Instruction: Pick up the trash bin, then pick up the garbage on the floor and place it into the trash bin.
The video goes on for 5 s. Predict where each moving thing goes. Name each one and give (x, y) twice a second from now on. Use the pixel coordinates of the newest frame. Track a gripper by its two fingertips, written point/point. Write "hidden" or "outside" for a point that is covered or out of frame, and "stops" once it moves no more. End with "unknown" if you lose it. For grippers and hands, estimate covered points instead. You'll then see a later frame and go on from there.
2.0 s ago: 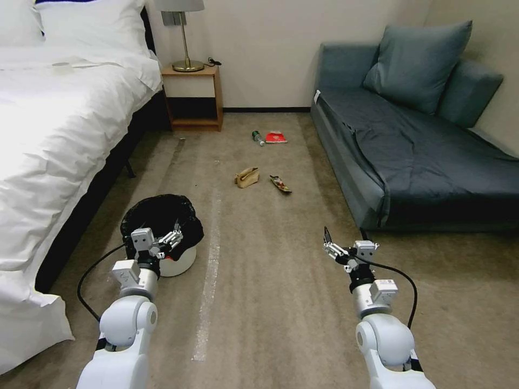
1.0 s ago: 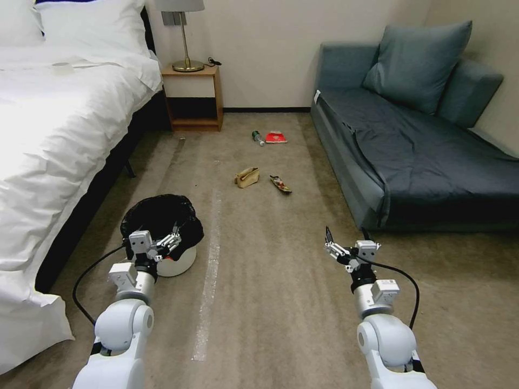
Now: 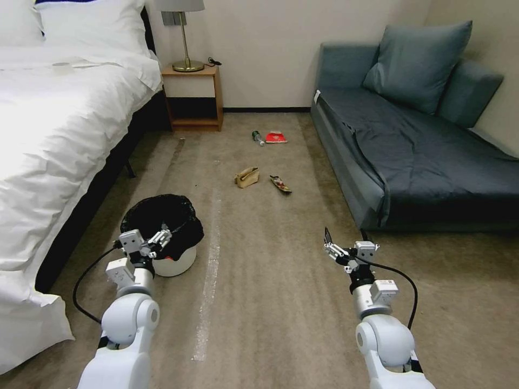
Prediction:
white trash bin with black liner: (162, 234) (162, 234) (162, 234) (162, 234) (162, 234) (161, 235) (162, 236) (168, 232) (174, 228) stops
robot's left gripper: (130, 233)/(164, 223) (115, 251)/(140, 226) (111, 255)/(131, 229) (126, 253)/(143, 228) (130, 250)/(143, 231) (131, 247)/(135, 241) (131, 248)/(132, 247) (134, 236)/(135, 235) (134, 223)/(136, 222) (134, 223)/(135, 223) (138, 222)/(140, 222)
robot's right gripper: (361, 231)/(326, 230) (359, 233)/(325, 233) (359, 236)/(325, 236) (353, 238)/(319, 239) (350, 240)/(316, 241) (347, 239)/(314, 242) (346, 240)/(312, 243) (345, 241)/(311, 244) (343, 232)/(308, 238) (347, 233)/(312, 238) (347, 236)/(313, 240)

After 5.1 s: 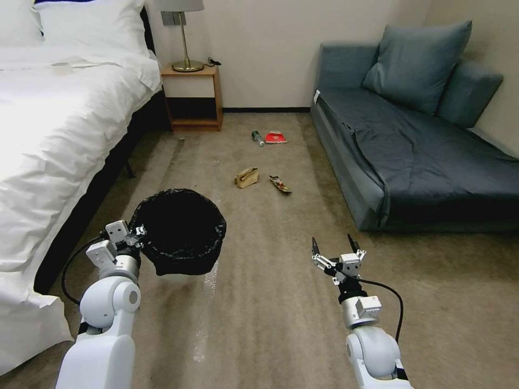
white trash bin with black liner: (178, 231) (181, 232) (181, 231) (177, 232) (175, 232) (173, 232) (168, 233) (164, 234) (164, 238) (171, 244) (174, 243)
brown and gold snack wrapper: (281, 184) (280, 190) (281, 198) (282, 208) (283, 220) (285, 233) (288, 250) (290, 266) (293, 284) (295, 303) (295, 303)
brown paper bag: (247, 177) (246, 183) (246, 191) (245, 200) (244, 210) (243, 223) (243, 239) (243, 254) (242, 270) (242, 287) (242, 287)
robot's left gripper: (139, 223)/(141, 223) (143, 224)/(145, 223) (142, 223)/(143, 222) (139, 224)/(140, 223) (136, 223)/(138, 222) (133, 224)/(135, 223) (131, 225)/(132, 224) (121, 225)/(122, 225) (122, 228)/(124, 227) (132, 235)/(134, 235) (136, 235)/(137, 234)
robot's right gripper: (348, 236)/(313, 240) (346, 237)/(312, 241) (347, 237)/(313, 241) (346, 239)/(312, 243) (345, 240)/(311, 243) (344, 240)/(311, 244) (343, 241)/(310, 245) (338, 242)/(305, 248) (326, 247)/(296, 254) (316, 255)/(288, 262) (299, 270)/(275, 279)

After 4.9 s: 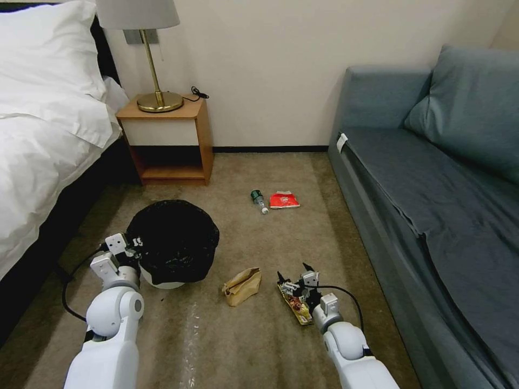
white trash bin with black liner: (173, 243) (178, 243) (185, 241) (188, 238) (189, 236) (190, 238) stops
brown and gold snack wrapper: (295, 303) (295, 303) (295, 303) (293, 302) (290, 299) (291, 291) (282, 252) (239, 205) (196, 222) (195, 234) (198, 253)
robot's left gripper: (135, 235)/(136, 234) (141, 233)/(143, 233) (148, 230)/(150, 230) (152, 225)/(154, 225) (152, 226)/(154, 225) (152, 228)/(154, 228) (153, 227)/(155, 227) stops
robot's right gripper: (304, 265)/(279, 273) (302, 285)/(279, 293) (306, 297)/(284, 305) (303, 302)/(282, 311) (295, 302)/(286, 305) (290, 302)/(290, 302) (287, 256)/(287, 256) (227, 207)/(227, 207) (200, 233)/(200, 233) (207, 230)/(191, 240) (231, 198)/(202, 211)

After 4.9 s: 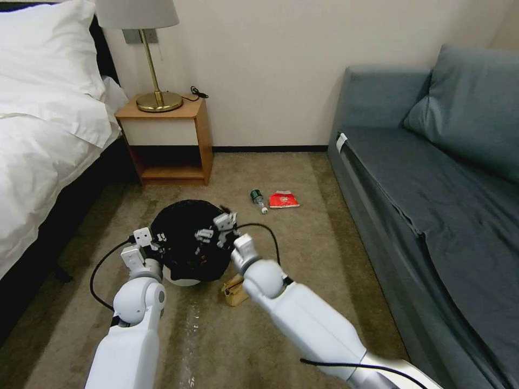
white trash bin with black liner: (193, 241) (185, 239) (183, 238) (188, 238) (187, 238) (188, 237) (186, 239) stops
robot's left gripper: (158, 230)/(160, 230) (147, 229)/(148, 229) (146, 227)/(148, 226) (155, 227)/(156, 226) (153, 227)/(155, 226) (152, 226)/(154, 225) (150, 229)/(151, 228) stops
robot's right gripper: (222, 206)/(194, 221) (272, 201)/(244, 204) (271, 249)/(246, 241) (281, 285)/(256, 275) (275, 283)/(251, 274) (266, 291)/(242, 284) (264, 286)/(247, 281) (252, 283)/(239, 280) (266, 274)/(247, 270) (257, 283)/(251, 282) (254, 282)/(254, 282)

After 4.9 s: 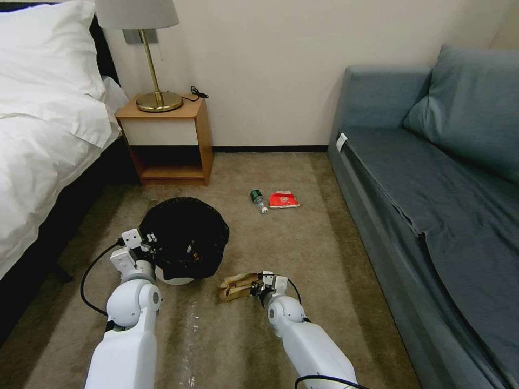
white trash bin with black liner: (184, 240) (183, 239) (182, 238) (185, 237) (188, 243) (192, 243) (196, 243) (199, 241) (198, 238) (206, 235) (189, 234)
brown and gold snack wrapper: (192, 250) (192, 249) (191, 248) (194, 247) (196, 254) (199, 253) (203, 252) hidden hidden hidden hidden
brown paper bag: (240, 286) (251, 275) (261, 264) (268, 246) (265, 216) (237, 216) (208, 217) (203, 248) (202, 246) (212, 244) (196, 243)
robot's left gripper: (147, 231)/(149, 230) (145, 230)/(146, 229) (146, 229)/(148, 228) (149, 228)/(151, 228) (152, 234)/(154, 233) (158, 235)/(160, 234) (161, 232)/(163, 232) (164, 231)/(166, 230) (162, 229)/(163, 228) (176, 221)/(177, 221) (153, 219)/(154, 218)
robot's right gripper: (253, 283)/(253, 283) (258, 274)/(258, 274) (272, 252)/(272, 252) (279, 237)/(279, 237) (275, 205)/(275, 205) (243, 181)/(243, 181) (218, 206)/(218, 206) (218, 217)/(208, 218) (251, 196)/(225, 195) (314, 217)/(286, 216) (323, 227)/(293, 226)

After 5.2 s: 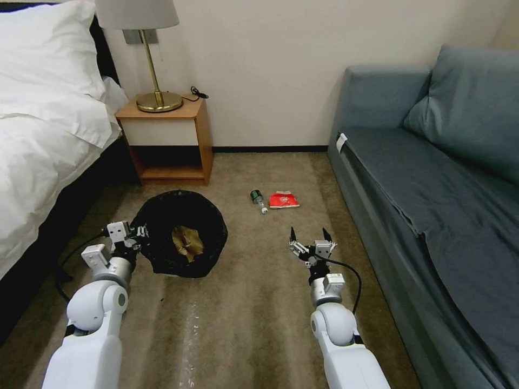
robot's left gripper: (145, 220)/(147, 220) (143, 222)/(145, 222) (145, 224)/(146, 224) (144, 225)/(146, 224) (142, 225)/(143, 225) (140, 225)/(142, 224) (141, 226)/(142, 225) (137, 229)/(138, 228) (138, 230)/(140, 229) (137, 230)/(139, 229) (141, 232)/(143, 232)
robot's right gripper: (323, 230)/(292, 230) (322, 228)/(292, 227) (321, 228)/(291, 227) (319, 228)/(289, 227) (317, 228)/(287, 227) (315, 227)/(285, 227) (308, 229)/(278, 230) (304, 230)/(275, 232) (305, 230)/(275, 232) (307, 226)/(278, 229) (296, 233)/(275, 251)

